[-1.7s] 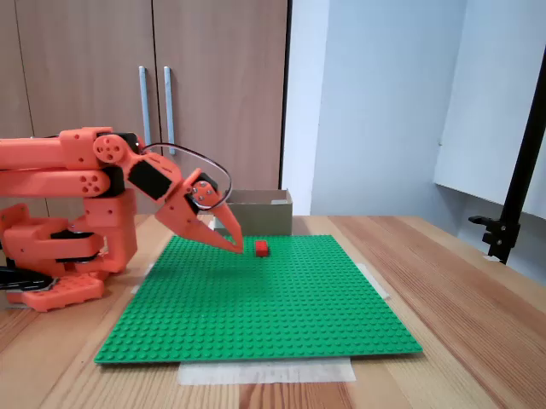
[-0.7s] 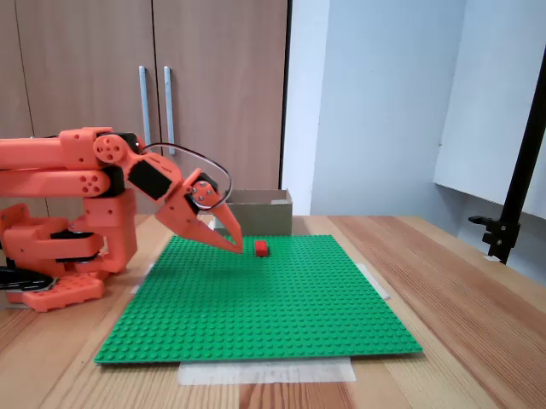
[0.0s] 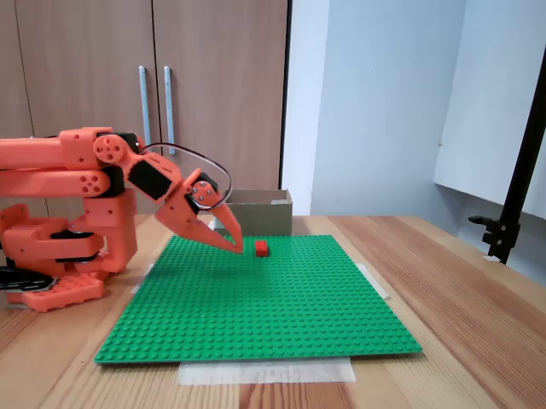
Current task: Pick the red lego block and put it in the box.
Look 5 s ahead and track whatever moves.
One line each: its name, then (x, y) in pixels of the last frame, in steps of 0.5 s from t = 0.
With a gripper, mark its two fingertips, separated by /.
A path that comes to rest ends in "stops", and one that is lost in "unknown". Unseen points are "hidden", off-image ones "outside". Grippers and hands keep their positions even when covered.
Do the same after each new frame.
gripper: (227, 279)/(227, 279) (227, 279)/(227, 279) (227, 279)/(227, 279) (227, 279)/(227, 279) (227, 279)/(227, 279) (227, 279)/(227, 279) (227, 279)/(227, 279) (227, 279)/(227, 279) (227, 278)/(227, 278) (235, 256)/(235, 256) (255, 229)/(255, 229)

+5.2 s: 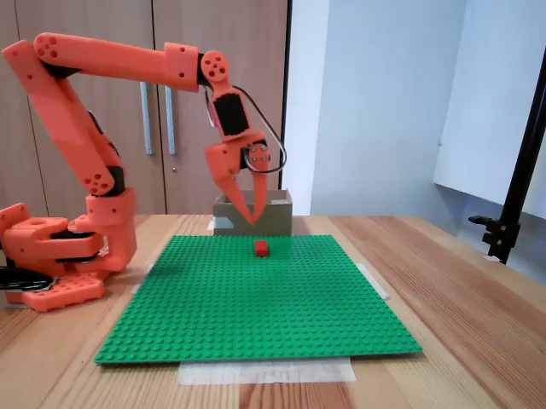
red lego block: (261, 248) (261, 248) (261, 248) (261, 248) (261, 248) (261, 248) (261, 248) (261, 248) (261, 248) (260, 248) (266, 236)
gripper: (256, 227)/(256, 227) (253, 228)/(253, 228) (248, 231)/(252, 231) (254, 237)/(279, 236) (252, 243)/(282, 241) (251, 248)/(280, 247) (249, 254)/(278, 253) (252, 256)/(279, 254) (255, 257)/(272, 255) (256, 256)/(266, 255) (260, 246)/(270, 245)

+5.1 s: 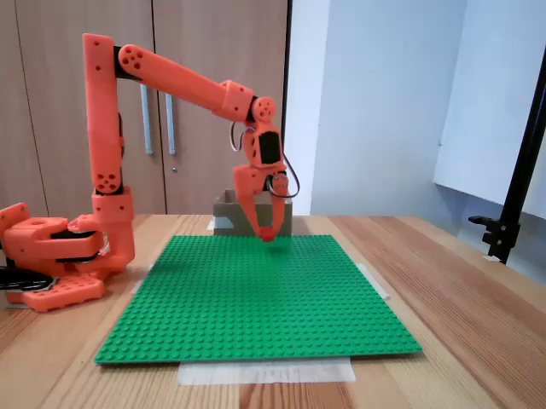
red lego block: (267, 233) (265, 209) (262, 184) (257, 170) (254, 177) (254, 180) (256, 179) hidden hidden hidden hidden
gripper: (263, 241)/(273, 240) (277, 208)/(286, 206) (268, 176)/(275, 172) (253, 172)/(260, 168) (250, 180)/(256, 177) (251, 184)/(257, 181) (252, 184)/(258, 181) (251, 187)/(258, 183) (255, 183)/(261, 179) (274, 159)/(274, 159) (286, 159)/(286, 159)

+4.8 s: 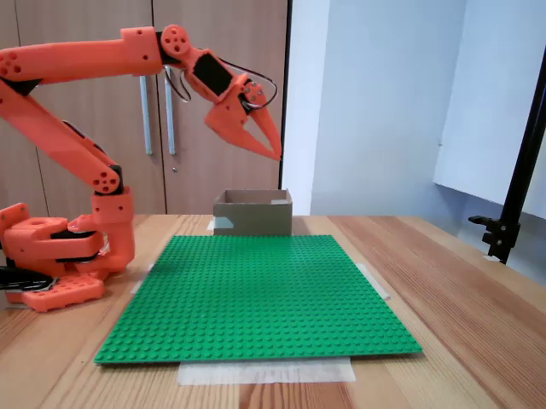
gripper: (283, 162)/(283, 162) (280, 173)/(280, 173) (258, 215)/(258, 215) (241, 258)/(241, 258) (235, 276)/(235, 276) stops

